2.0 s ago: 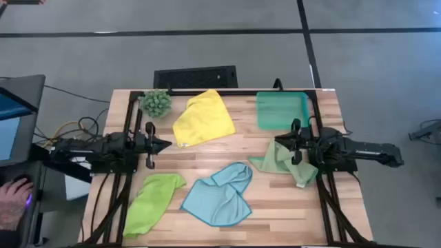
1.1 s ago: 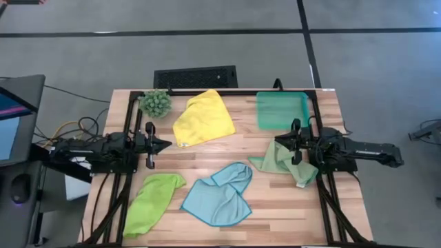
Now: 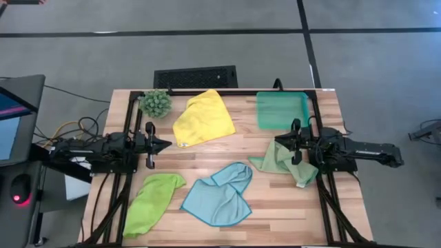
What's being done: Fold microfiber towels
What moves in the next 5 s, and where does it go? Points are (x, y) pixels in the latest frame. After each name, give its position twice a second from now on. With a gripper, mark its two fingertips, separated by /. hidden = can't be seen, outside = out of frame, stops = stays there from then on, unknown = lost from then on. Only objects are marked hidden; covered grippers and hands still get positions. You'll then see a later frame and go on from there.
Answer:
robot's left gripper: (172, 143)/(172, 143) (172, 143)/(172, 143) (172, 141)/(172, 141) (171, 134)/(171, 134) (180, 140)/(180, 140) (186, 144)/(187, 151) (182, 144)/(185, 152) (181, 145)/(182, 147) (181, 146)/(181, 146) (182, 146)/(182, 146) (192, 147)/(192, 147)
robot's right gripper: (275, 140)/(275, 137) (275, 140)/(275, 137) (275, 139)/(275, 136) (277, 133)/(277, 130) (265, 127)/(267, 122) (240, 130)/(243, 121) (224, 137)/(226, 128) (223, 137)/(223, 129) (228, 139)/(229, 130) (231, 138)/(231, 131) (232, 137)/(232, 136)

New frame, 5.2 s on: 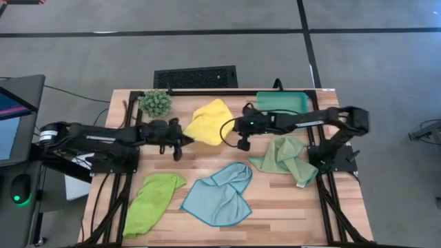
yellow microfiber towel: (212, 123) (213, 126) (210, 111) (207, 134) (209, 122) (212, 93) (212, 97) (216, 106) (213, 104) (209, 126) (209, 133)
robot's left gripper: (194, 140)/(194, 140) (186, 109)/(186, 109) (187, 98)/(187, 98) (188, 158)/(188, 158) (195, 115)/(195, 115) (186, 73)/(186, 73) (193, 89)/(193, 89) (193, 99)/(193, 99) (189, 80)/(189, 80) (183, 154)/(183, 154) (189, 128)/(189, 128)
robot's right gripper: (232, 130)/(232, 130) (234, 99)/(234, 99) (230, 85)/(230, 85) (231, 146)/(231, 146) (229, 109)/(229, 109) (236, 67)/(236, 67) (236, 78)/(236, 78) (236, 91)/(236, 91) (233, 78)/(233, 78) (229, 154)/(229, 154) (231, 134)/(231, 134)

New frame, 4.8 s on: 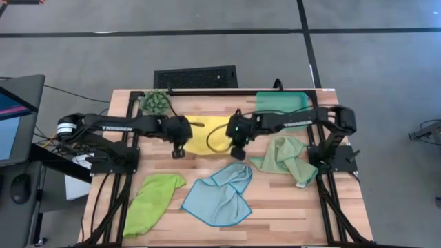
yellow microfiber towel: (209, 135) (210, 130) (209, 129) (209, 128) (209, 127) (209, 127) (210, 127) (210, 127) (209, 125) stops
robot's left gripper: (188, 140)/(188, 140) (190, 120)/(190, 120) (190, 117)/(190, 117) (189, 114)/(189, 114) (191, 116)/(191, 116) (190, 117)/(190, 117) (190, 117)/(190, 117) (189, 116)/(189, 116) (187, 112)/(187, 112) (189, 109)/(189, 109) (186, 107)/(187, 110)
robot's right gripper: (231, 144)/(231, 144) (232, 125)/(232, 125) (229, 123)/(230, 120) (232, 124)/(235, 118) (236, 121)/(240, 117) (237, 125)/(241, 120) (238, 123)/(240, 121) (236, 122)/(236, 122) (237, 116)/(237, 116) stops

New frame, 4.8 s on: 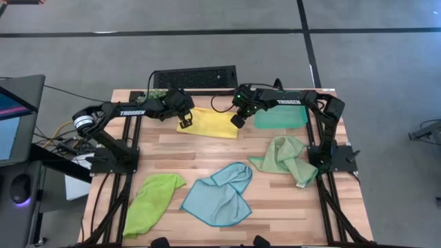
yellow microfiber towel: (209, 123) (209, 123) (208, 123) (207, 123) (205, 127) (206, 143) (206, 143) (212, 150) (209, 152) (208, 148) (206, 141)
robot's left gripper: (187, 106)/(187, 107) (184, 104)/(187, 111) (188, 111)/(191, 117) (184, 121)/(185, 123) (184, 138)/(184, 138) (195, 148)/(195, 148) (188, 144)/(188, 144) (198, 154)/(198, 154) (215, 133)/(215, 133) (207, 121)/(207, 121) (199, 119)/(199, 119)
robot's right gripper: (238, 116)/(238, 115) (237, 115)/(237, 115) (235, 113)/(237, 110) (229, 131)/(230, 128) (227, 131)/(227, 130) (228, 139)/(228, 139) (230, 133)/(230, 133) (223, 121)/(223, 121) (229, 139)/(229, 139) (232, 136)/(232, 136) (230, 133)/(230, 133)

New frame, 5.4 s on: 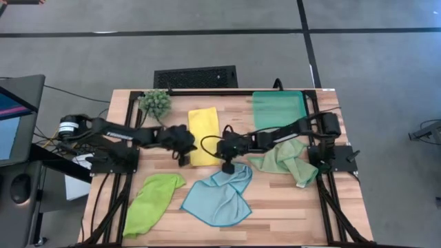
yellow microfiber towel: (205, 136) (205, 136) (205, 137) (205, 137) (205, 137) (205, 137) (205, 136) (206, 137) (207, 137) (211, 145) (214, 149)
robot's left gripper: (198, 149)/(198, 149) (198, 161)/(198, 161) (198, 162)/(198, 162) (195, 161)/(194, 164) (195, 162)/(193, 171) (195, 161)/(194, 167) (194, 161)/(194, 162) (194, 162)/(194, 162) (197, 161)/(197, 161) (200, 152)/(200, 152) (195, 132)/(195, 132)
robot's right gripper: (214, 155)/(214, 155) (217, 160)/(217, 160) (217, 159)/(217, 159) (219, 165)/(218, 161) (220, 167)/(218, 159) (220, 166)/(218, 160) (221, 166)/(219, 161) (221, 167)/(220, 163) (221, 157)/(221, 156) (226, 151)/(226, 150) (225, 123)/(225, 123)

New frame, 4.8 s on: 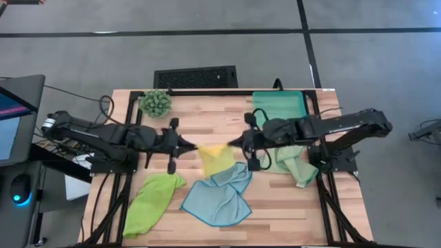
yellow microfiber towel: (216, 158) (212, 140) (212, 137) (214, 146) (217, 152) stops
robot's left gripper: (198, 146)/(198, 146) (196, 119)/(196, 119) (200, 124)/(200, 124) (205, 152)/(205, 152) (207, 155)/(207, 155) (207, 164)/(207, 164) (207, 165)/(207, 165) (206, 164)/(205, 169) (210, 156)/(210, 158) (213, 151)/(213, 151) (221, 144)/(221, 144)
robot's right gripper: (228, 142)/(228, 142) (220, 111)/(220, 111) (221, 119)/(221, 119) (229, 143)/(229, 142) (231, 150)/(231, 150) (231, 161)/(231, 161) (231, 160)/(231, 160) (231, 160)/(231, 160) (231, 161)/(232, 158) (229, 157)/(229, 155) (228, 159)/(228, 159)

